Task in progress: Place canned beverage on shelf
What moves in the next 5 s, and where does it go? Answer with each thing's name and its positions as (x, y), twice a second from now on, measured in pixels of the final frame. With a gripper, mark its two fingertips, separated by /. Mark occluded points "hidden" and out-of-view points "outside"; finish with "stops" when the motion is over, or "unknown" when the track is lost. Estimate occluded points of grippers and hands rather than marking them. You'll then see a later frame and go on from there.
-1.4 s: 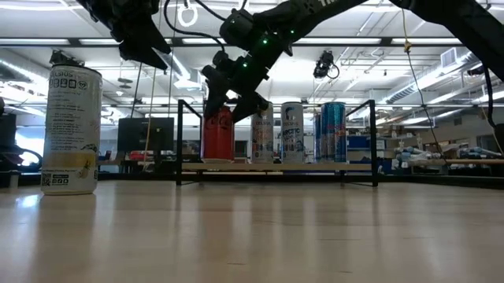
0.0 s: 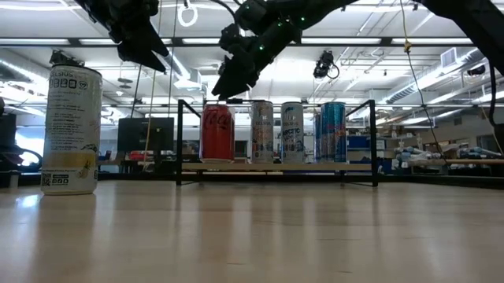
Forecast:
robot's right gripper: (213, 92)/(220, 99) (212, 100)/(217, 107) (211, 98)/(218, 104) (214, 106)/(220, 111) (214, 109)/(221, 112) (213, 110)/(225, 113) (215, 109)/(231, 111) (210, 107)/(227, 110) (211, 113)/(228, 115) stops

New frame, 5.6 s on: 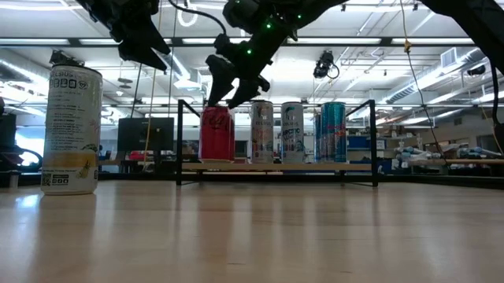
robot's left gripper: (166, 68)/(170, 53) (167, 68)/(170, 54) (162, 64)/(165, 47) (148, 37)/(153, 6) (107, 32)/(115, 1) (87, 45)/(90, 14) (61, 36)/outside (46, 41)/(41, 5) (28, 48)/(27, 17) (27, 68)/(39, 47) (21, 76)/(37, 53)
robot's right gripper: (211, 104)/(230, 108) (228, 50)/(242, 59) (251, 29)/(261, 39) (259, 37)/(267, 45) (263, 41)/(272, 48) (269, 46)/(276, 52) stops

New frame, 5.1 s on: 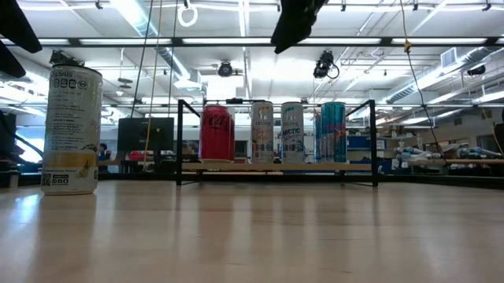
white and blue Celsius Arctic can: hidden hidden hidden hidden hidden hidden hidden hidden hidden (6, 79) (79, 31)
robot's left gripper: (19, 76)/(35, 53) (24, 61)/(30, 23) outside outside outside outside outside outside outside outside (93, 15)/outside
robot's right gripper: (272, 43)/(276, 53) (276, 46)/(280, 56) (276, 44)/(280, 56) (275, 40)/(278, 55) (275, 37)/(277, 53) (275, 37)/(277, 53) (275, 37)/(277, 53) (275, 37)/(277, 53) (275, 37)/(277, 53) (275, 35)/(276, 52) outside/(273, 33)

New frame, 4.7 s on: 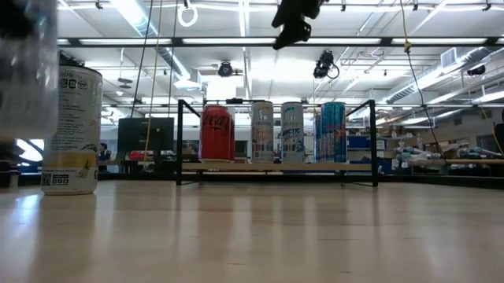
white and blue Celsius Arctic can: (21, 53) (117, 17) (174, 12) (213, 19) (229, 19) (239, 15) (242, 13) (256, 13) (278, 13) (294, 38) (296, 82)
robot's left gripper: (26, 63)/(21, 33) (130, 9)/outside (188, 12)/outside (223, 28)/(226, 6) (236, 30)/(239, 11) (249, 18)/outside (248, 19)/outside (250, 22)/outside (227, 2)/outside outside outside
robot's right gripper: (274, 26)/(275, 49) outside/(271, 9) outside outside outside outside outside outside outside (288, 3)/(292, 13) (286, 54)/(291, 61)

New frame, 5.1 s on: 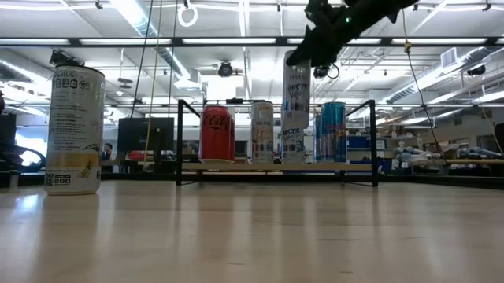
white and blue Celsius Arctic can: (296, 90) (303, 112) (298, 124) stops
robot's left gripper: outside outside outside outside outside outside outside outside (168, 23)/outside (135, 9)/outside outside
robot's right gripper: (287, 62)/(292, 69) (293, 87)/(299, 92) (287, 100)/(294, 104) (289, 104)/(295, 108) (288, 104)/(296, 109) (286, 101)/(294, 106) (287, 80)/(294, 85) (292, 50)/(297, 59) (299, 28)/(300, 40) (302, 30)/(300, 43) (304, 34)/(302, 48)

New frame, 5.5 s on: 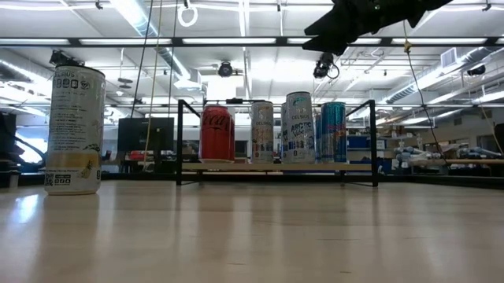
robot's left gripper: outside outside outside outside outside outside (101, 35)/outside (88, 65)/(72, 33) (80, 87)/(66, 60) (67, 96)/(49, 67) (81, 120)/(65, 95)

